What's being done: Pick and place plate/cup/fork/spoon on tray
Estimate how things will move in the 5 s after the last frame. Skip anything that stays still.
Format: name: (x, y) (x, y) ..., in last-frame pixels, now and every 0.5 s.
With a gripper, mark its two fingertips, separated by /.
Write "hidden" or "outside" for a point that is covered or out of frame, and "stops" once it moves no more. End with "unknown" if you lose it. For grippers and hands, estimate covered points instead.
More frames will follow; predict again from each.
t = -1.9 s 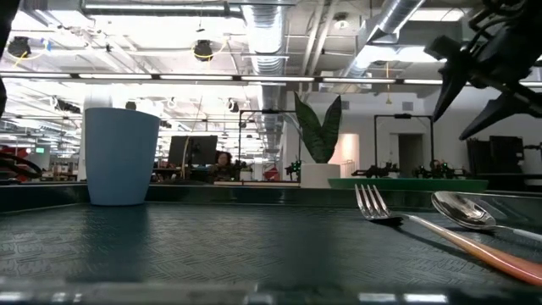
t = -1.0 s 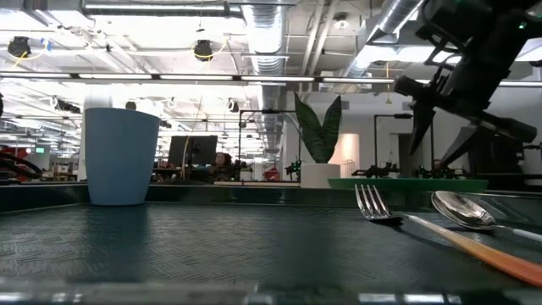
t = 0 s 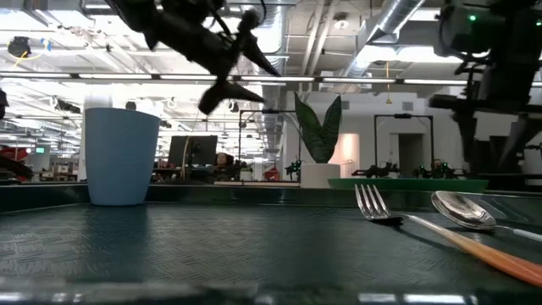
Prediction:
green plate: (408, 186) (408, 186) (398, 185) (383, 172) (367, 142) (353, 122) (348, 133) (350, 122) (367, 96) (370, 77) (376, 44)
robot's left gripper: (267, 101)/(280, 79) (292, 135)/(305, 112) (291, 134)/(305, 112) (288, 138)/(303, 117) (285, 140)/(300, 120) (286, 139)/(299, 121) (284, 141)/(285, 140) (286, 139)/(286, 139) (300, 118)/(300, 118) (302, 99)/(302, 99) (289, 28)/(289, 28)
robot's right gripper: (464, 156)/(500, 162) (467, 175)/(504, 180) (466, 186)/(467, 186) (457, 172)/(458, 172) (430, 144)/(431, 144) (421, 129)/(422, 129) (416, 136)/(419, 137) (414, 122)/(431, 131) (449, 88)/(476, 111) (525, 94)/outside outside

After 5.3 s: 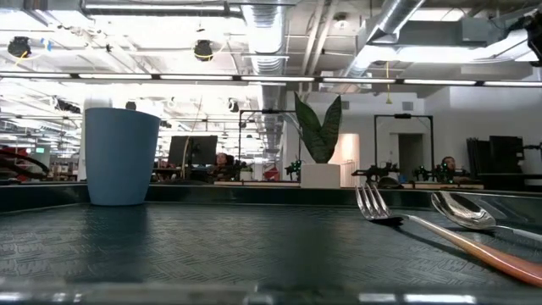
green plate: hidden hidden (121, 67) (84, 154) (89, 185) (85, 193) (72, 200) (93, 194) (110, 188) stops
robot's left gripper: outside outside outside outside outside outside outside outside (38, 3)/outside outside outside
robot's right gripper: outside outside outside outside outside outside outside outside outside/(484, 31) outside outside

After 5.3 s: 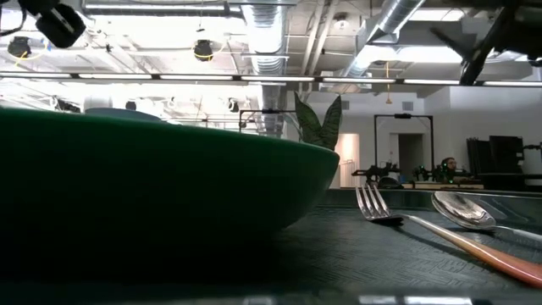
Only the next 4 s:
robot's right gripper: outside/(433, 27) (439, 27)/(424, 53) (434, 70)/(422, 89) stops

